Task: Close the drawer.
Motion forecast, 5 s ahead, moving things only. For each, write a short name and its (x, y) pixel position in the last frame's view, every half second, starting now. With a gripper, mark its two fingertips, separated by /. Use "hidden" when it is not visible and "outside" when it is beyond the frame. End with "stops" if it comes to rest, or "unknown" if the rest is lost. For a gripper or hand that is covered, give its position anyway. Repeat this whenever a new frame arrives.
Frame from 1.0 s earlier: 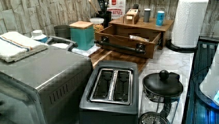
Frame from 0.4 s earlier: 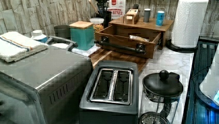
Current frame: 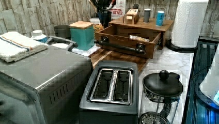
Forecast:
wooden drawer with black pipe handle: (129, 40) (129, 40) (129, 40) (129, 40) (129, 40) (129, 40) (132, 38) (137, 34) (140, 31) stops
black robot gripper: (105, 30)/(107, 29) (106, 38)/(108, 37) (103, 46)/(105, 45) (111, 56)/(113, 56) (113, 60)/(115, 59) (115, 56)/(118, 55) (120, 52)/(122, 52) (124, 46)/(126, 45) (128, 43)/(130, 42) stops

